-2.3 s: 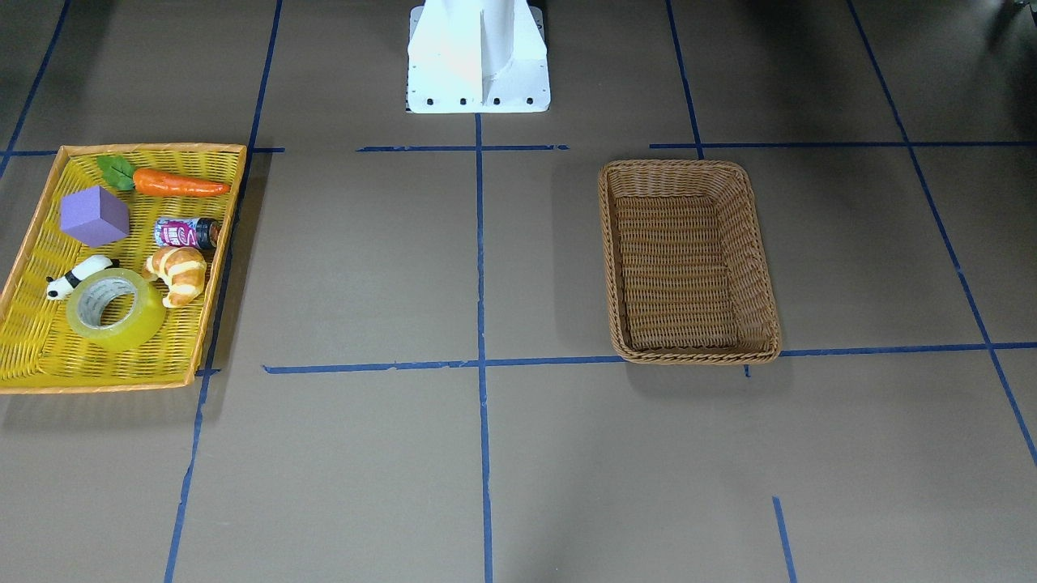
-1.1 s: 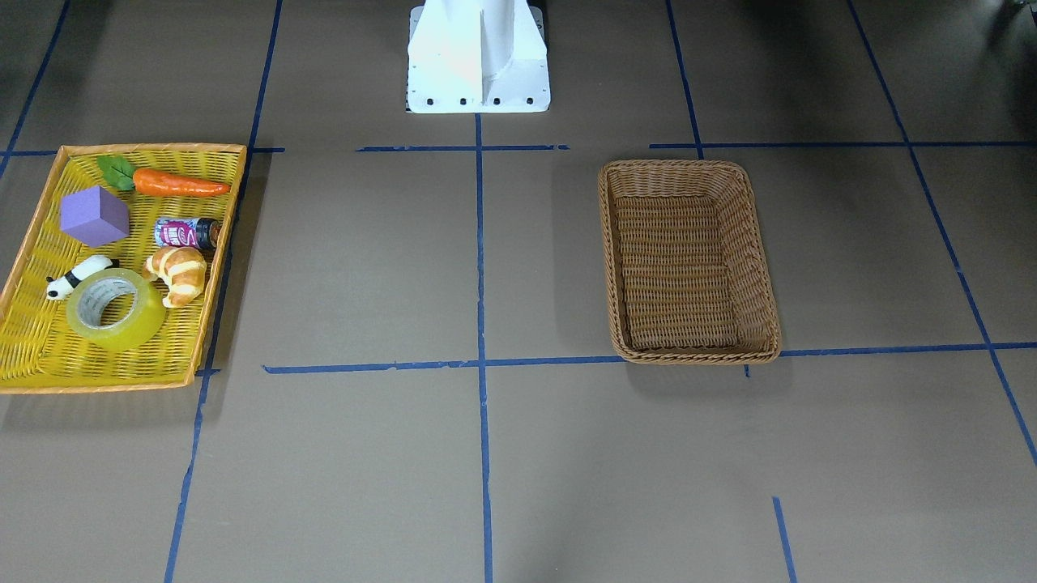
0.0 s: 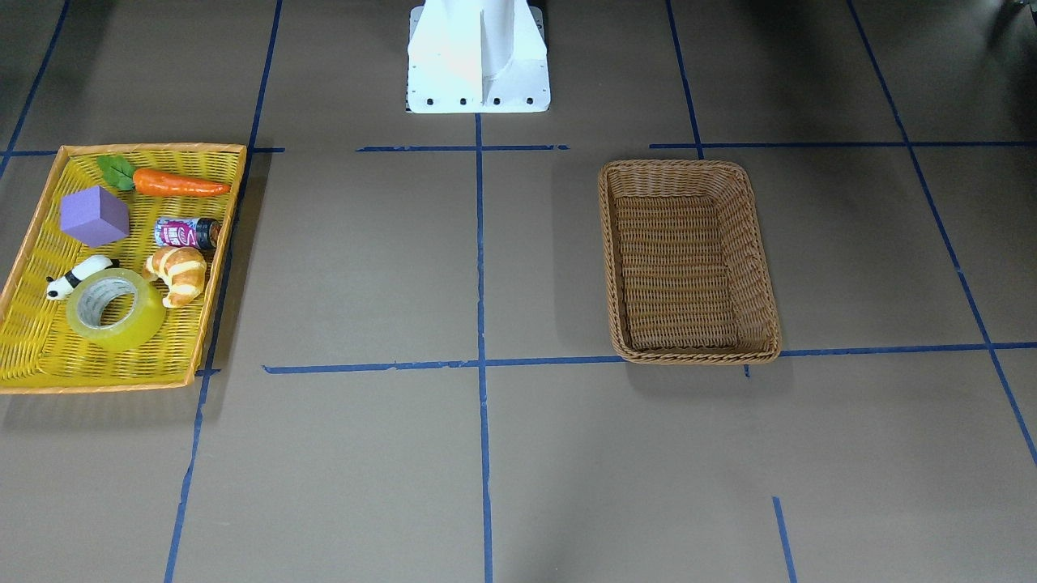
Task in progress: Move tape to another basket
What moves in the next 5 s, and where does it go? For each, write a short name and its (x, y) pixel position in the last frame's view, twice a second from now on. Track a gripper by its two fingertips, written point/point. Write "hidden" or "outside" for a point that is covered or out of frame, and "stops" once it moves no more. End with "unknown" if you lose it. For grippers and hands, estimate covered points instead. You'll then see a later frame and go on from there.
robot's right gripper: outside outside outside outside (61, 296)/outside (90, 312)/(22, 329) (110, 311)/(45, 329) (118, 308)/(55, 326) (119, 311)/(60, 327) (99, 321)/(85, 325) (74, 313)/(58, 318)

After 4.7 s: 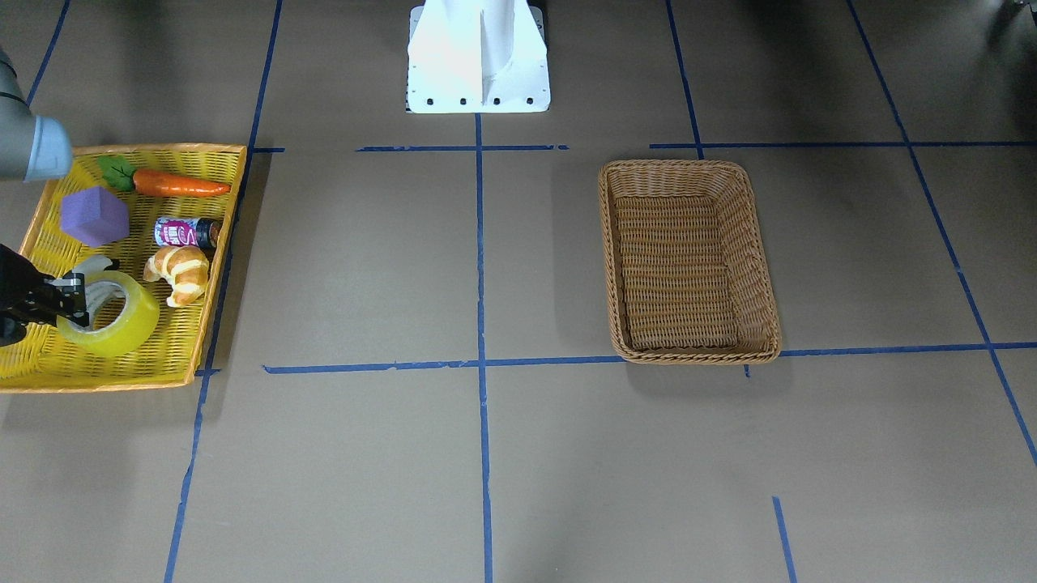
yellow tape roll: (109, 313) (145, 297) (181, 281) (221, 263) (294, 227) (361, 190) (386, 136) (412, 82) (434, 38) (449, 29) (464, 20)
robot's left gripper: outside outside outside (1025, 293)/(976, 294) (840, 289)/(801, 294) (720, 251)/(683, 249) (657, 185)/(627, 171) (598, 123)/(579, 95) (564, 73)/(553, 36) (535, 45)/(524, 5) (511, 27)/outside
robot's right gripper: (89, 321)/(74, 325) (68, 304)/(53, 309) (135, 302)/(121, 305) (201, 272)/(188, 275) (266, 235)/(254, 238) (348, 203)/(339, 208) (382, 152)/(375, 160) (403, 98)/(398, 109) (431, 52)/(427, 65) (451, 38)/(447, 51) (461, 34)/(458, 47)

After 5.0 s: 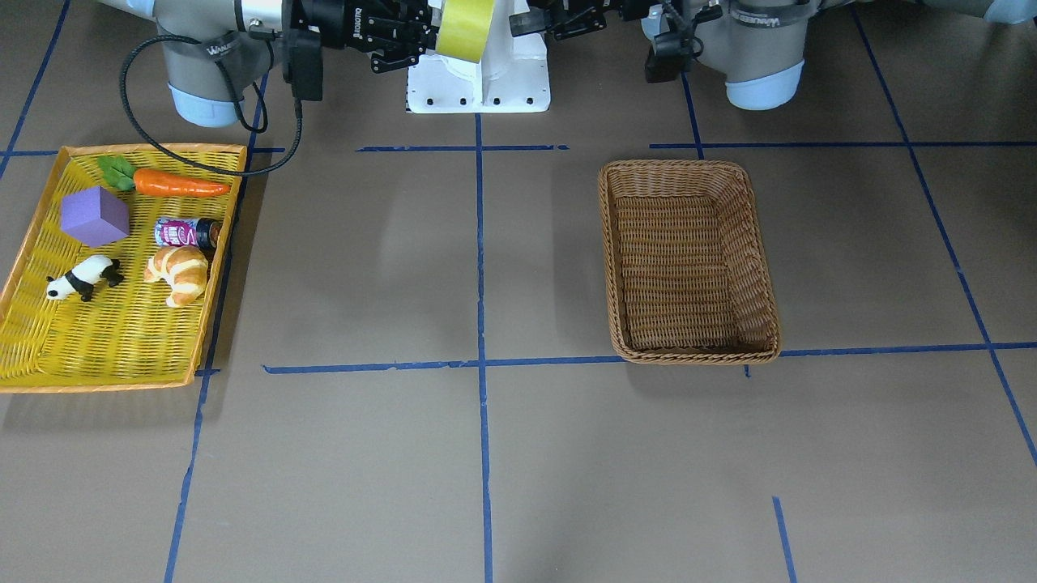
yellow tape roll: (465, 19) (472, 18) (476, 17) (474, 18) (476, 20) (485, 24) (522, 51) (582, 98) (619, 143) (651, 188) (683, 232)
robot's left gripper: (508, 26)/outside (488, 15)/outside (477, 8)/outside (472, 8)/outside outside outside (513, 29)/(511, 21) (569, 94)/(567, 88) (596, 152)/(589, 148) (621, 189)/(611, 185) (658, 230)/(648, 227)
robot's right gripper: (462, 33)/(459, 46) (472, 29)/(469, 42) (475, 28)/(471, 41) (475, 26)/(471, 39) (472, 9)/(461, 51) (466, 1)/(454, 57) outside/(447, 56) (431, 28)/(420, 83) (378, 124)/(349, 166) (307, 227)/(255, 252) (182, 274)/(110, 291)

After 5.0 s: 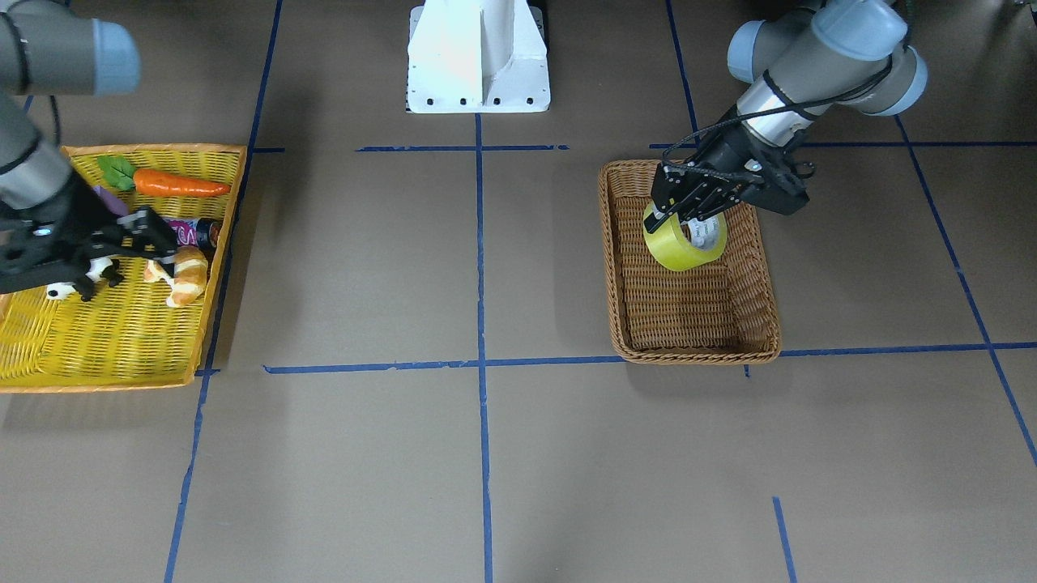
robot's left gripper: (659, 231)/(648, 228) (664, 246)/(652, 244) (678, 242)/(663, 239) (746, 221)/(691, 212) (869, 225)/(804, 211) (1010, 231)/(948, 219) outside outside outside outside outside
robot's right gripper: (171, 275)/(98, 292) (12, 265)/outside outside outside outside outside outside stops

